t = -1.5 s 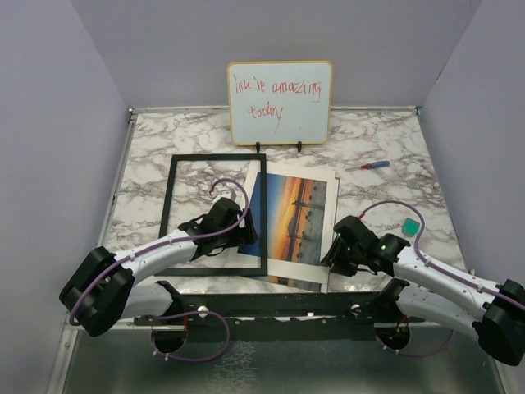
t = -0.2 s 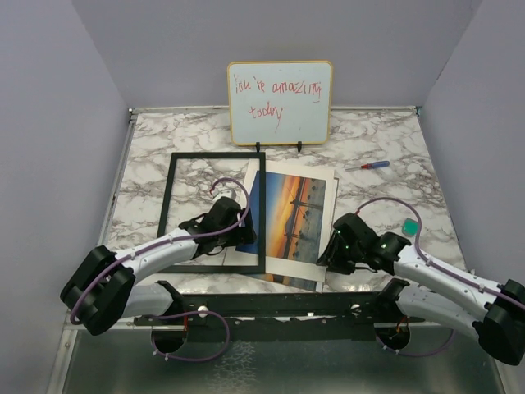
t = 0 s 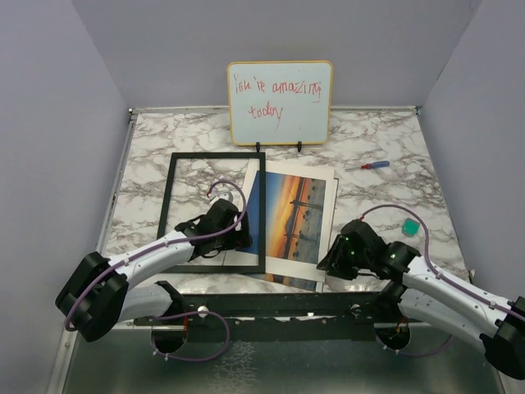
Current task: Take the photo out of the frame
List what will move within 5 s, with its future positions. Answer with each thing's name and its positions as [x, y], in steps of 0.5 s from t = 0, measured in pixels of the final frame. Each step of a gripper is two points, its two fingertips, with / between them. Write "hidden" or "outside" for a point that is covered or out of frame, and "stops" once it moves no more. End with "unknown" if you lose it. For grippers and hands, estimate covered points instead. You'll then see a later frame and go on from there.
black picture frame: [214, 210] [213, 209] [212, 209] [212, 209] [209, 206] [205, 202] [202, 200] [200, 198] [200, 204] [212, 206] [217, 207]
white mat border: [283, 218] [282, 216] [281, 215] [280, 215] [278, 213] [273, 213] [269, 213] [266, 215] [264, 215] [262, 215] [259, 213]
robot's left gripper: [225, 243]/[251, 240] [229, 245]/[254, 243] [252, 252]/[277, 256] [252, 252]/[277, 255] [252, 252]/[278, 256] [249, 246]/[275, 248] [236, 240]/[263, 241] [230, 249]/[246, 249] [233, 256]/[235, 256] [245, 262]/[247, 262] [248, 263]/[250, 263]
robot's right gripper: [318, 267]/[328, 272] [316, 279]/[324, 285] [315, 273]/[321, 280] [319, 264]/[323, 269] [317, 261]/[318, 262] [308, 265]/[308, 265] [297, 272]/[297, 272] [289, 271]/[289, 272] [289, 275]/[289, 275] [295, 258]/[306, 264] [288, 236]/[299, 244]

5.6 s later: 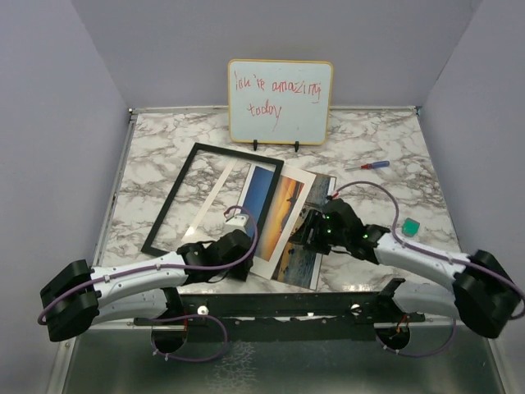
robot's left gripper: [247, 261]/[252, 262] [262, 252]/[276, 255] [274, 254]/[288, 257] [275, 255]/[287, 258] stops
robot's right gripper: [290, 239]/[303, 246] [312, 270]/[322, 276] [311, 279]/[320, 285] [312, 279]/[317, 283] [312, 279]/[317, 282] [313, 277]/[318, 280] [311, 277]/[316, 280] [308, 275]/[313, 278] [311, 277]/[317, 280] [311, 278]/[316, 281] [312, 270]/[317, 273]

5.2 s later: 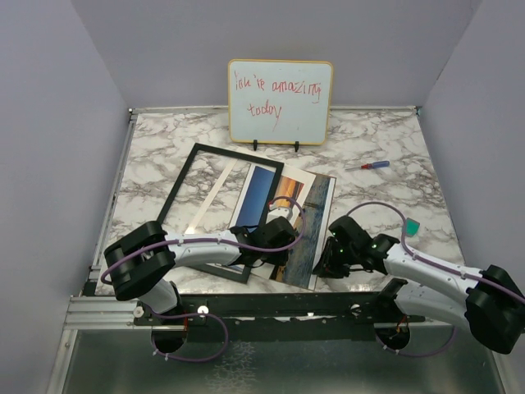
robot's left gripper: [278, 256]/[287, 258] [279, 256]/[287, 258] [274, 255]/[289, 259] [278, 264]/[294, 269] [282, 266]/[298, 270] stops
robot's right gripper: [314, 272]/[319, 274] [317, 270]/[323, 273] [334, 215]/[346, 222] [325, 177]/[335, 181] [323, 175]/[334, 179] [324, 175]/[335, 178] [325, 175]/[336, 178] [324, 176]/[334, 179] [319, 180]/[328, 182] [316, 190]/[326, 192] [325, 182]/[337, 186]

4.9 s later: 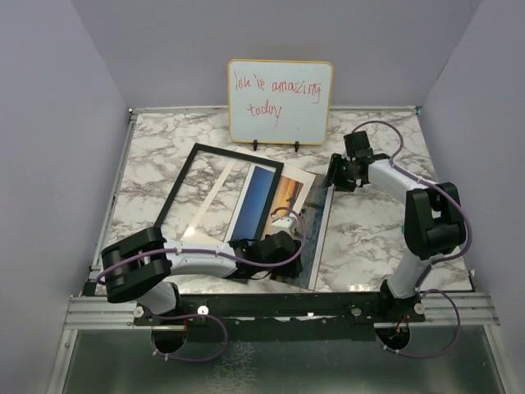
robot's right gripper: [324, 185]/[336, 189] [324, 180]/[335, 184] [325, 177]/[336, 181] [327, 175]/[338, 179] [326, 175]/[336, 178] [325, 175]/[335, 178] [325, 172]/[336, 175] [326, 173]/[336, 176] [326, 172]/[337, 176] [324, 175]/[334, 178] [324, 175]/[333, 178]

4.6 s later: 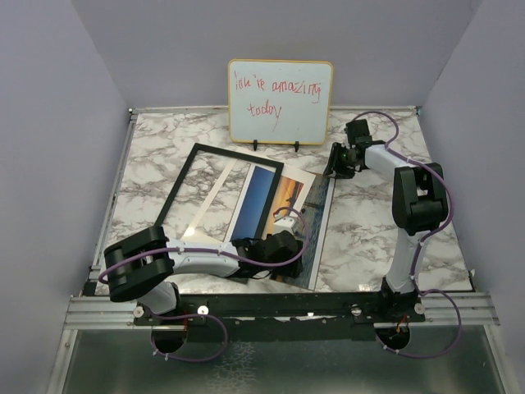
sunset photo: [281, 222] [281, 222] [281, 222] [281, 222] [281, 221] [280, 220] [280, 219] [279, 218] [287, 216] [301, 193] [304, 166]
robot's left gripper: [286, 264]/[302, 268] [286, 264]/[302, 268] [286, 264]/[301, 268] [285, 264]/[301, 268] [283, 263]/[299, 267] [274, 248]/[293, 251] [253, 242]/[274, 241] [250, 242]/[271, 241] [247, 242]/[268, 242] [246, 240]/[267, 239] [228, 233]/[250, 230]
robot's right gripper: [324, 175]/[334, 178] [324, 176]/[333, 178] [321, 178]/[330, 181] [316, 189]/[323, 192] [311, 209]/[316, 215] [303, 223]/[306, 228] [301, 224]/[302, 226] [301, 224]/[301, 224] [300, 215]/[300, 215] [316, 187]/[316, 188] [302, 151]/[303, 151]

